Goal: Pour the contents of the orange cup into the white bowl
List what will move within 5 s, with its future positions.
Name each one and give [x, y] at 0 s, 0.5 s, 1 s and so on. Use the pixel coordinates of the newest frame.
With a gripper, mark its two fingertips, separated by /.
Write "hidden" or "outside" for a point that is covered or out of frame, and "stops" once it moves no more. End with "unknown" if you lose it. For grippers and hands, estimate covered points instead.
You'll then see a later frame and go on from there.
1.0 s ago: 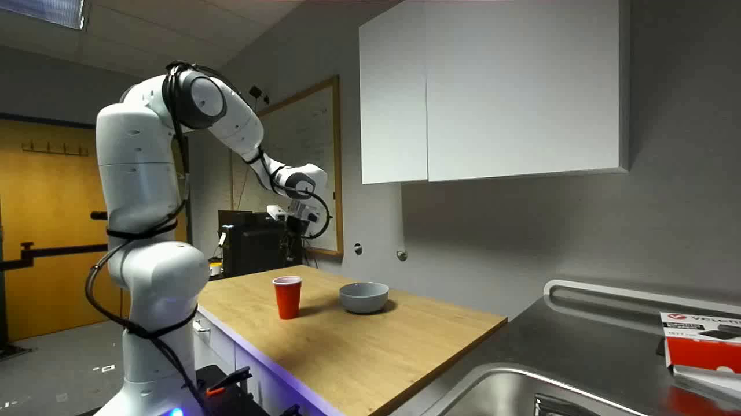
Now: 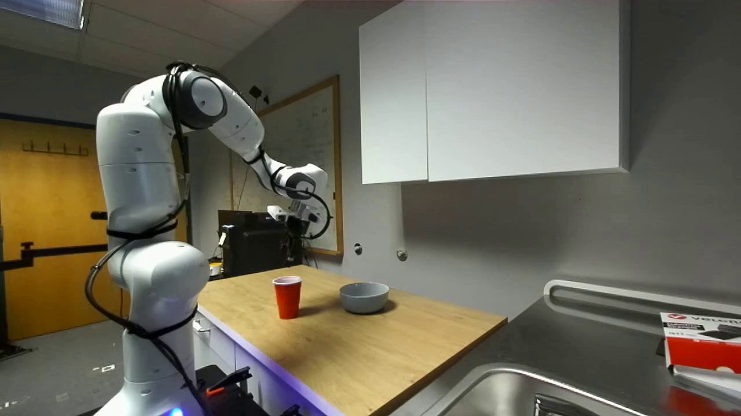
orange cup: [287, 297] [287, 297] [287, 297] [288, 297] [289, 297] [290, 297] [289, 297] [287, 296] [286, 295] [291, 289] [302, 275]
gripper: [287, 266]/[281, 257] [287, 266]/[280, 257] [271, 273]/[261, 262] [269, 282]/[256, 273] [274, 280]/[257, 274] [279, 274]/[262, 268] [286, 278]/[270, 272] [284, 288]/[271, 283] [280, 288]/[276, 287] [283, 282]/[283, 282] [294, 265]/[294, 265]

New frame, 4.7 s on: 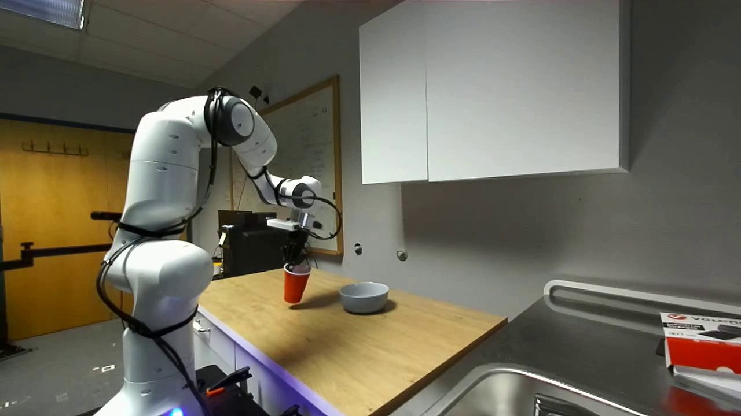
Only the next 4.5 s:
orange cup: [295, 283] [308, 268] [327, 262] [341, 257] [340, 255] [331, 253] [324, 252] [327, 254] [336, 258] [339, 255]
gripper: [288, 275]/[288, 274] [300, 259]/[300, 259] [323, 253]/[322, 253] [334, 250]/[334, 250] [338, 247]/[337, 247] [329, 245]/[329, 244] [322, 242]/[322, 241] [329, 245]/[329, 245] [337, 250]/[337, 250] [340, 247]/[340, 246]

